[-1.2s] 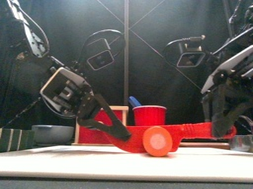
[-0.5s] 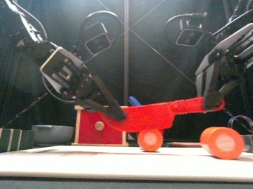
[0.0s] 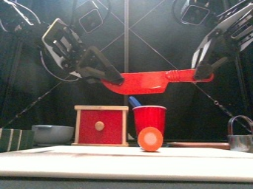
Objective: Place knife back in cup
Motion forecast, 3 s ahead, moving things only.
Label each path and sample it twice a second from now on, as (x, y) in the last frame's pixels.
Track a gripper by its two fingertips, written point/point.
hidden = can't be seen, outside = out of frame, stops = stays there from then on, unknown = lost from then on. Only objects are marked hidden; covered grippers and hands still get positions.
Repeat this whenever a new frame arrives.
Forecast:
red plastic knife: (153, 81) (148, 81) (149, 81) (151, 80) (161, 81) (173, 84) (185, 86)
left gripper: (123, 80)/(120, 82) (121, 79)/(118, 81) (121, 78)/(118, 80) (122, 76)/(119, 78) (121, 71)/(119, 76) (119, 65)/(119, 76) (118, 60)/(119, 75)
right gripper: (198, 78)/(196, 76) (189, 80)/(186, 78) (189, 80)/(187, 78) (191, 81)/(188, 79) (198, 80)/(195, 78) (206, 78)/(204, 76) (215, 77)/(213, 74)

